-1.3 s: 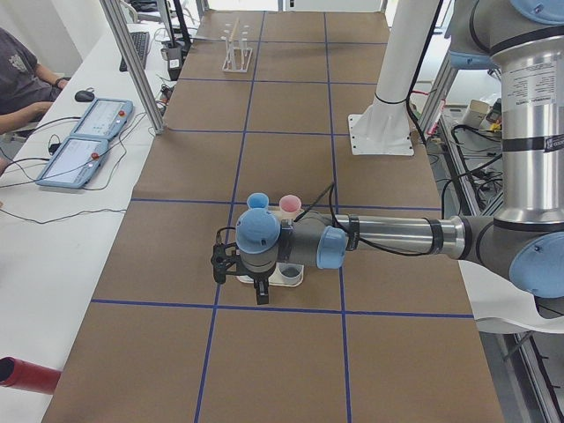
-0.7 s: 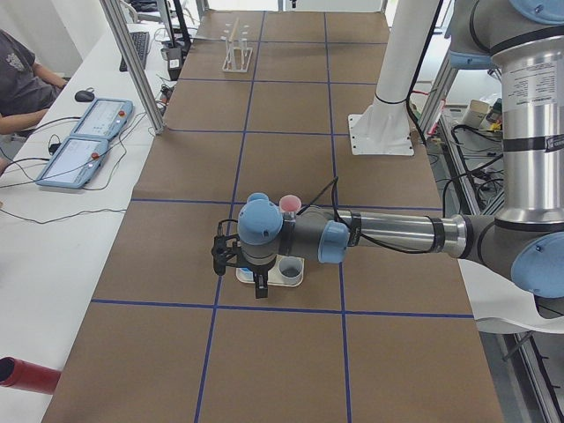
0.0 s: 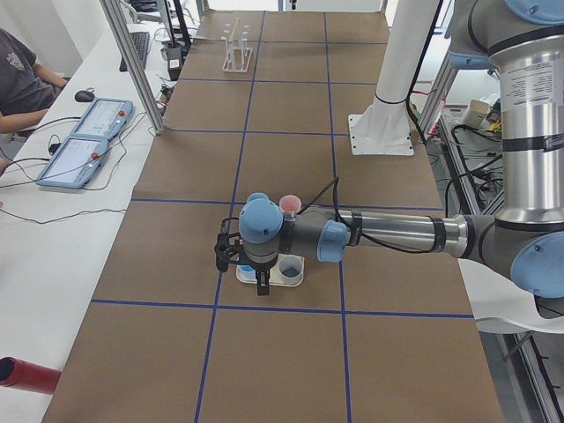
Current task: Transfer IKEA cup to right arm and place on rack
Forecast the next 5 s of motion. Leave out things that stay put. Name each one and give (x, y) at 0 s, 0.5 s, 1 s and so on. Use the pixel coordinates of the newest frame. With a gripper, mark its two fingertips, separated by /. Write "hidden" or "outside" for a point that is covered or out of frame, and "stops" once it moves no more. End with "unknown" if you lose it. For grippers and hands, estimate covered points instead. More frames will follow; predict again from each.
grey cup: (290, 271) (290, 271) (290, 271) (290, 271) hidden hidden hidden hidden (250, 169) hidden hidden
robot's left gripper: (264, 285)/(264, 254) (275, 277)/(278, 249) (279, 294)/(283, 266) (280, 295)/(283, 267) (285, 292)/(289, 268) (289, 281)/(289, 280) (284, 273)/(284, 272) (271, 247)/(271, 246) (256, 194)/(256, 193) (260, 153)/(259, 152) (264, 128)/(264, 127)
robot's right gripper: (293, 11)/(290, 4) (290, 14)/(286, 9) (288, 17)/(284, 12) (287, 17)/(283, 12) (287, 17)/(283, 12) (287, 17)/(283, 12) (285, 17)/(281, 12) (273, 21)/(269, 16) (261, 26)/(257, 23) (250, 36)/(249, 35) (249, 47)/(249, 48)

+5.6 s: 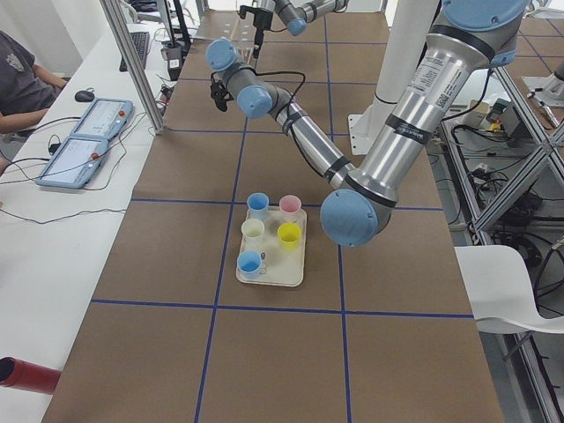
grey cup: hidden hidden hidden hidden hidden (252, 49) (257, 43) (260, 38) (262, 36) stops
robot's left gripper: (262, 108)/(262, 107) (252, 101)/(252, 101) (247, 95)/(247, 94) (250, 86)/(249, 85) (253, 74)/(252, 73) (260, 56)/(259, 56) (268, 46)/(267, 46) (269, 41)/(269, 41) (272, 40)/(271, 39) stops
robot's right gripper: (254, 56)/(254, 59) (258, 59)/(259, 66) (260, 53)/(262, 64) (260, 50)/(262, 62) (260, 40)/(262, 56) (259, 30)/(259, 50) (260, 24)/(260, 45) (263, 22)/(262, 45) (262, 18)/(261, 43) stops

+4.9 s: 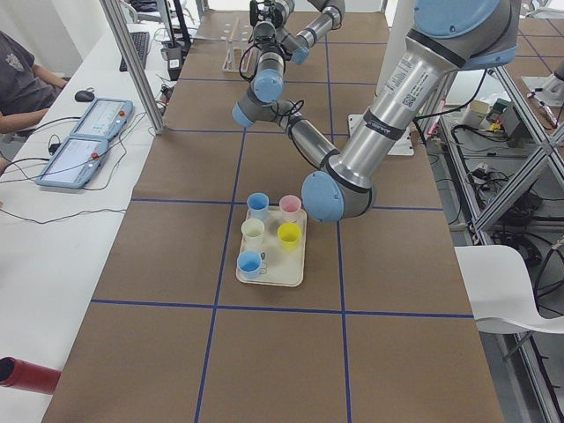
grey cup: (264, 34) (264, 34) (265, 34) (263, 35) (252, 41) (241, 47) (239, 39) (242, 25) (244, 25) stops
robot's left gripper: (275, 38)/(274, 38) (275, 38)/(274, 37) (276, 40)/(273, 38) (284, 49)/(261, 37) (275, 81)/(257, 64) (260, 103)/(247, 81) (252, 111)/(239, 89) (242, 118)/(230, 94) (213, 133)/(207, 106) (194, 159)/(192, 132) (191, 171)/(190, 144)
robot's right gripper: (261, 15)/(261, 41) (262, 18)/(262, 40) (262, 20)/(262, 40) (261, 20)/(261, 39) (252, 41)/(250, 56) (239, 48)/(237, 55) (235, 30)/(235, 32) (240, 17)/(240, 14) (244, 16)/(244, 11) (246, 21)/(245, 15) (244, 25)/(243, 19)

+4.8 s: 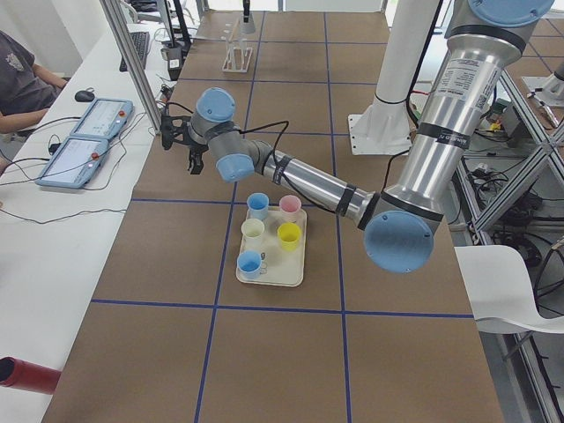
grey cup: (248, 25) (246, 29) (244, 34) (242, 39) (243, 42) stops
robot's left gripper: (190, 169)/(189, 142) (192, 171)/(191, 144) (192, 170)/(191, 143) (194, 174)/(194, 147) (210, 207)/(212, 181) (253, 236)/(253, 211) (274, 250)/(274, 226) (283, 251)/(284, 228) (288, 252)/(290, 231) (291, 247)/(292, 239) (294, 245)/(294, 244)
robot's right gripper: (245, 23)/(245, 17) (242, 28)/(241, 21) (241, 34)/(240, 28) (241, 37)/(241, 31) (241, 37)/(240, 29) (241, 37)/(240, 28) (241, 37)/(240, 29) (242, 36)/(240, 28) stops

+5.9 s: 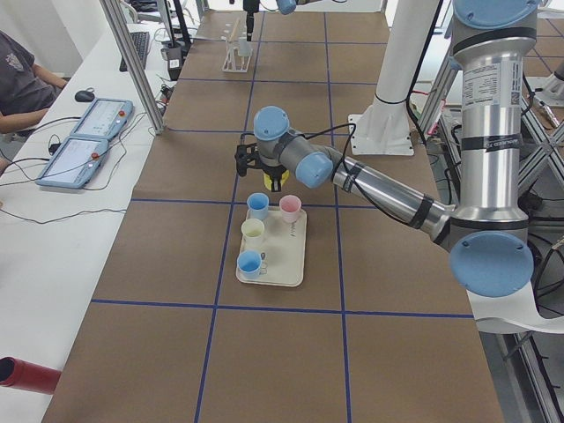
yellow cup: (276, 178) hidden hidden (263, 51) (270, 45) (278, 38) (285, 32) (285, 32) (285, 33) (280, 42) (273, 54)
robot's left gripper: (274, 178)/(274, 177) (267, 116)/(267, 116) (265, 88)/(265, 87) (268, 64)/(268, 64) (280, 46)/(279, 46) (290, 41)/(290, 41) (294, 39)/(294, 38) (294, 40)/(294, 39) (297, 42)/(293, 39) (290, 59)/(273, 44) (272, 108)/(259, 85)
robot's right gripper: (249, 44)/(249, 39) (256, 50)/(258, 52) (264, 40)/(265, 50) (275, 32)/(275, 50) (288, 21)/(288, 45) (286, 18)/(285, 44) (284, 18)/(284, 44) (283, 20)/(283, 42) (283, 21)/(283, 41) (280, 20)/(279, 39) (274, 41)/(271, 55)

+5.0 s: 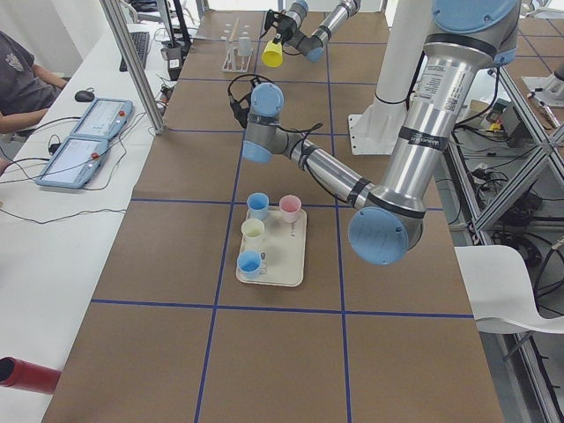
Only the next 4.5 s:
yellow cup: (272, 55) (255, 40) (244, 28) (245, 24) (247, 19) (247, 18) (246, 22) (244, 25) stops
robot's left gripper: (270, 112)/(258, 88) (258, 149)/(251, 124) (239, 170)/(237, 145) (232, 183)/(232, 160) (236, 183)/(237, 161) (238, 181)/(238, 158) stops
robot's right gripper: (273, 43)/(270, 56) (255, 42)/(252, 47) (240, 15)/(237, 16) (239, 5)/(236, 2) (245, 12)/(243, 7) (249, 22)/(246, 16) (248, 24)/(245, 18) (243, 24)/(241, 18) stops

